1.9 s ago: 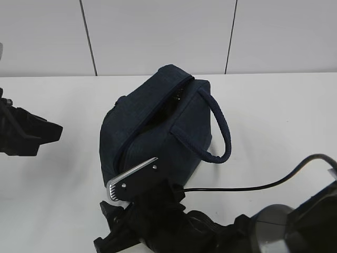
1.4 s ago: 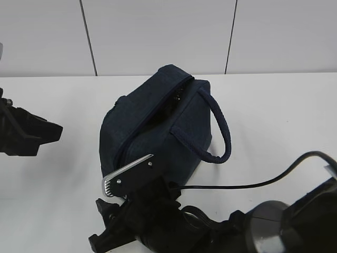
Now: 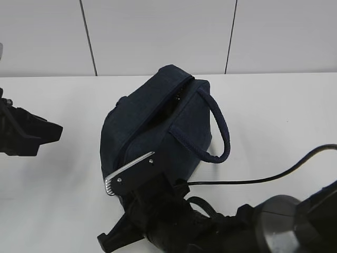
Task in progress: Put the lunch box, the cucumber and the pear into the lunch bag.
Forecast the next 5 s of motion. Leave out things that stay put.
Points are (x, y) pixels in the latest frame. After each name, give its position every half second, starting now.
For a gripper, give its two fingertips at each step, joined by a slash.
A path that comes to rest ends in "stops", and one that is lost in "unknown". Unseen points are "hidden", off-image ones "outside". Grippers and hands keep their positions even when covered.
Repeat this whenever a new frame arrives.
robot's left gripper: (49, 128)/(59, 132) (49, 128)/(59, 132) (49, 128)/(59, 132) (49, 128)/(59, 132) (53, 139)/(63, 144) (66, 149)/(74, 156) (93, 157)/(97, 167) (97, 163)/(101, 173) (104, 155)/(108, 164) (113, 163)/(113, 164) (113, 163)/(113, 163)
robot's right gripper: (125, 196)/(125, 196) (120, 183)/(120, 183) (129, 189)/(129, 189) (136, 181)/(136, 181) (116, 160)/(116, 160) (110, 152)/(110, 152) (110, 152)/(110, 152) (111, 151)/(111, 151) (111, 151)/(111, 151) (111, 149)/(111, 149) (118, 115)/(118, 115)

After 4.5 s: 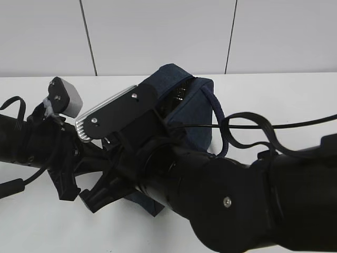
robot's left gripper: (113, 164)/(113, 164) (113, 163)/(113, 163) (113, 162)/(113, 162) (112, 163)/(112, 163) (112, 162)/(112, 163) (112, 162)/(112, 162) (109, 154)/(113, 165) (107, 133)/(114, 146) (113, 121)/(119, 131) (116, 122)/(116, 123) (116, 124)/(116, 124)
robot's right gripper: (112, 148)/(112, 148) (119, 113)/(119, 113) (149, 87)/(149, 87) (142, 72)/(142, 72) (160, 64)/(160, 64) (180, 65)/(180, 65) (172, 73)/(172, 73) (159, 67)/(159, 67) (155, 64)/(155, 64) (166, 58)/(166, 58) (188, 52)/(188, 52)

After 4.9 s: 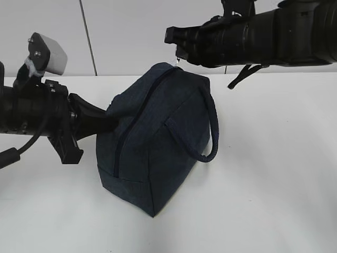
robot's left gripper: (116, 124)/(116, 124) (116, 124)/(116, 124) (116, 125)/(116, 125) (109, 120)/(114, 127) (97, 142)/(107, 158) (38, 129)/(56, 137) outside outside outside stops
robot's right gripper: (183, 52)/(183, 52) (195, 63)/(195, 63) (199, 81)/(199, 81) (188, 79)/(203, 85) (186, 50)/(207, 58) (197, 54)/(220, 55) (251, 114)/(276, 109) outside outside stops

